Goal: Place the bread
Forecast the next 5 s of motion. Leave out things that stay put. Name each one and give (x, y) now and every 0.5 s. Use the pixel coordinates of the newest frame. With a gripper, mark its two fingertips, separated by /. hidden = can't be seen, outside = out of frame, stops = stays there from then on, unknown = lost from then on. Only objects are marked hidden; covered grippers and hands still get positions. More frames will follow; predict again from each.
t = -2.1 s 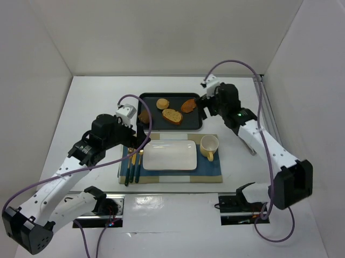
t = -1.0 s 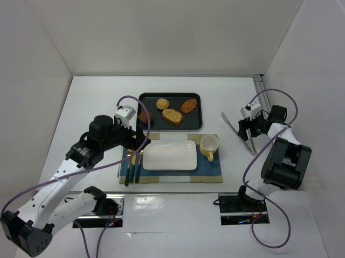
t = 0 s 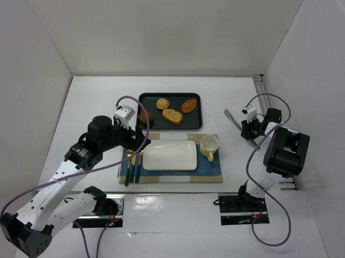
metal tongs: (245, 128) (228, 120) (199, 106) (183, 109) (181, 109) (180, 111) (180, 114) (189, 130) (193, 145) (188, 141) (176, 128)
small round bun: (163, 104) (163, 104) (163, 104) (163, 104) (162, 104) (161, 104) (159, 107) (163, 125) (170, 149) (171, 155) (171, 155)
robot's right gripper: (242, 135)/(245, 133) (240, 123)/(241, 122) (198, 111)/(203, 104) (179, 116)/(184, 108) (181, 114)/(186, 105) (179, 117)/(182, 111) (181, 113)/(183, 110) (197, 141)/(198, 137) (196, 155)/(198, 145) (191, 148)/(193, 135) (175, 135)/(178, 123)

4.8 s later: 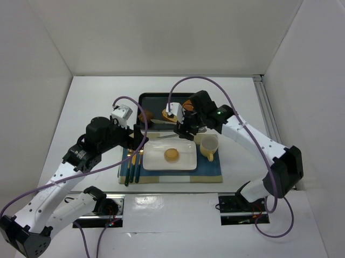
metal tongs: (178, 130) (171, 124) (167, 120) (165, 117) (170, 119) (182, 134) (187, 150) (188, 146) (199, 126) (207, 114) (205, 108)
dark brown croissant: (145, 117) (144, 116) (145, 116) (147, 115) (148, 116) (154, 132) (160, 156) (160, 159) stops
robot's right gripper: (179, 137)/(181, 124) (170, 131)/(173, 120) (168, 128)/(171, 116) (167, 124)/(170, 114) (171, 121)/(173, 114) (187, 149)/(188, 141) (190, 158)/(191, 148) (188, 155)/(189, 142) (196, 134)/(201, 123) (206, 120)/(212, 111) (205, 112)/(210, 104)

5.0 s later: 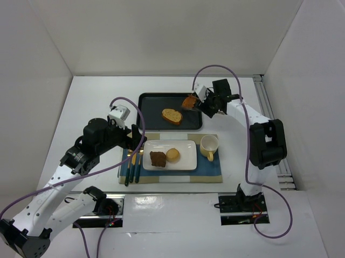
metal tongs: (205, 108) (206, 109) (207, 108) (208, 103) (204, 134) (201, 156) (201, 157) (201, 155) (201, 150) (225, 111) (241, 123)
orange oblong bread roll: (189, 103) (190, 104) (190, 102) (188, 95) (178, 131) (175, 157) (175, 160) stops
robot's right gripper: (205, 113)/(210, 104) (209, 115)/(213, 107) (211, 112)/(213, 108) (211, 108)/(212, 104) (208, 131)/(208, 127) (206, 160)/(207, 156) (206, 162)/(207, 154) (206, 160)/(207, 151) (205, 157)/(206, 147) (226, 120)/(234, 113) (239, 130)/(248, 126)

